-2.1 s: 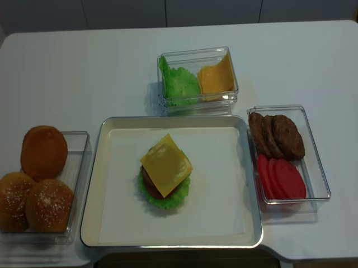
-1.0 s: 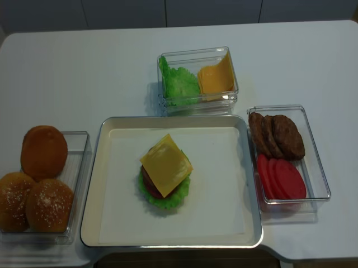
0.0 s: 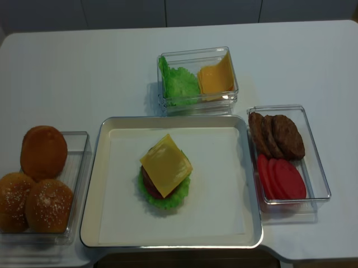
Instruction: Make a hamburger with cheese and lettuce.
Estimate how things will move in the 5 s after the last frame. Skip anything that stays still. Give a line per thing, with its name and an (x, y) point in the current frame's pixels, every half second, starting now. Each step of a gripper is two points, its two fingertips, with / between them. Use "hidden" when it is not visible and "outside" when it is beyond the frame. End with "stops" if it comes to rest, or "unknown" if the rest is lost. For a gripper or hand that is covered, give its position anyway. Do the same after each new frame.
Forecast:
black robot gripper: outside outside (10, 240)/(1, 260) (11, 226)/(1, 241) (12, 201)/(0, 210) (12, 187)/(0, 191) (8, 189)/(0, 193) (8, 191)/(0, 196) (12, 195)/(0, 199) (15, 196)/(0, 200) (21, 196)/(2, 201)

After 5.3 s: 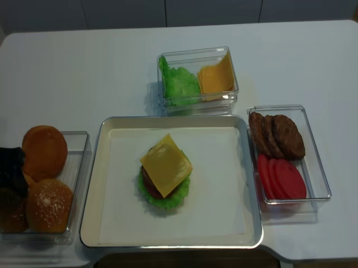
sesame top bun: (14, 202) (15, 202) (14, 202) (12, 201) (10, 200) (8, 197) (6, 190) (14, 181) (40, 166) (65, 150) (105, 143)
black robot gripper: (25, 196)/(2, 202) (21, 198)/(4, 202) (19, 198)/(4, 202) (17, 197)/(3, 201) (16, 196)/(1, 200) (14, 193)/(0, 197) (11, 186)/(0, 190) (19, 177)/(6, 181) (42, 160)/(29, 165) (64, 144)/(51, 149) (102, 135)/(89, 142)

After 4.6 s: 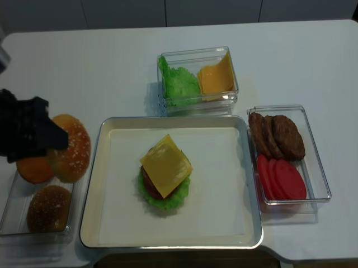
sesame top bun: (68, 149) (110, 142) (140, 138) (155, 140) (162, 145) (162, 154) (162, 156) (165, 158) stops
black robot gripper: (67, 142)/(54, 147) (106, 134)/(93, 142) (136, 129)/(123, 138) (150, 130)/(137, 140) (157, 134)/(145, 144) (159, 143)/(146, 152) (159, 146)/(147, 154) (162, 148)/(149, 156) stops

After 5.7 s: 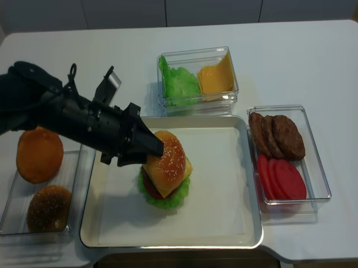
sesame top bun: (166, 160) (164, 160) (162, 160) (162, 161) (162, 162) (161, 162) (160, 164) (159, 165) (158, 165) stops
black robot gripper: (163, 150)/(149, 159) (161, 150)/(148, 158) (159, 149)/(146, 158) (159, 150)/(145, 159) (159, 151)/(144, 161) (160, 150)/(143, 162) (158, 153)/(141, 164) (155, 156)/(140, 167) (154, 156)/(138, 167) (154, 154)/(137, 166) (154, 154)/(134, 167)

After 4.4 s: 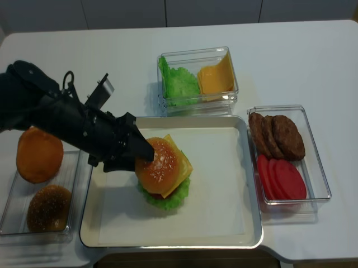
black robot gripper: (153, 155)/(137, 166) (155, 153)/(135, 166) (152, 157)/(132, 169) (145, 144)/(124, 155) (125, 147)/(100, 153) (108, 137)/(81, 140) (98, 128)/(73, 130) (97, 151)/(76, 152) (101, 174)/(85, 174) (108, 187)/(98, 184) (119, 200)/(110, 197)

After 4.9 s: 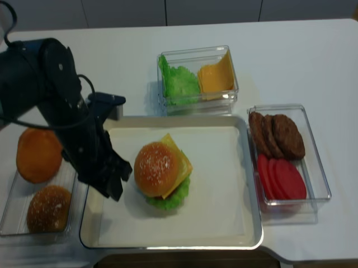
sesame top bun: (157, 169) (157, 169) (157, 169) (158, 169) (158, 169) (159, 168) (161, 167) (163, 165) (166, 163) stops
burger stack with cheese and lettuce: (165, 173) (165, 173) (165, 173) (165, 173) (166, 173) (166, 172) (168, 171) (169, 170) (171, 168) stops
white paper sheet: (172, 185) (172, 185) (172, 185) (173, 185) (173, 184) (174, 184) (175, 183) (177, 182) (178, 180) stops
black robot gripper: (117, 199)/(108, 196) (127, 205)/(118, 202) (129, 198)/(120, 195) (130, 195)/(121, 193) (129, 197)/(121, 194) (129, 198)/(120, 195) (130, 198)/(121, 194) (131, 197)/(122, 194) (133, 196)/(124, 193) (130, 190)/(121, 186) (116, 196)/(104, 192)

